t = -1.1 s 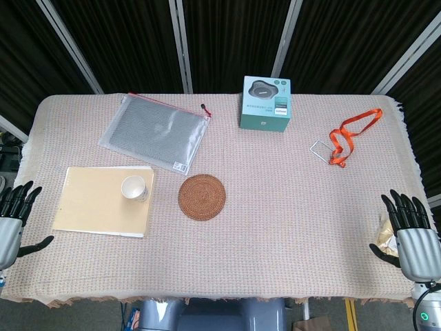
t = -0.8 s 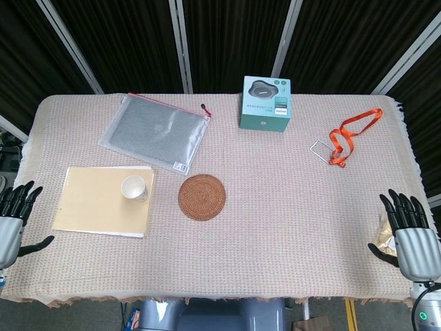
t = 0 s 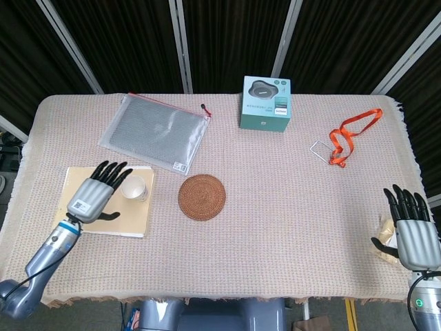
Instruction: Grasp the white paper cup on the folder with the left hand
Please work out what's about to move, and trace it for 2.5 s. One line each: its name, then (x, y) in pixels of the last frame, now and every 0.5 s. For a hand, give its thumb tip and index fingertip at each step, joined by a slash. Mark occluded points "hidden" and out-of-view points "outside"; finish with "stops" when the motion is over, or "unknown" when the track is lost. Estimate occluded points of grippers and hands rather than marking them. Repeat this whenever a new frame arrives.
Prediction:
white paper cup: (135, 188) (135, 188) (135, 188) (148, 187) (185, 194) (199, 193)
left hand: (119, 214)/(132, 170) (130, 205)/(145, 167) (137, 201)/(145, 178) (151, 200)/(158, 176) (186, 205)/(194, 182) (199, 203)/(208, 181)
right hand: (372, 239)/(385, 189) (377, 236)/(391, 186) (380, 233)/(397, 184) (384, 232)/(402, 183) (391, 229)/(412, 181) (397, 227)/(421, 179)

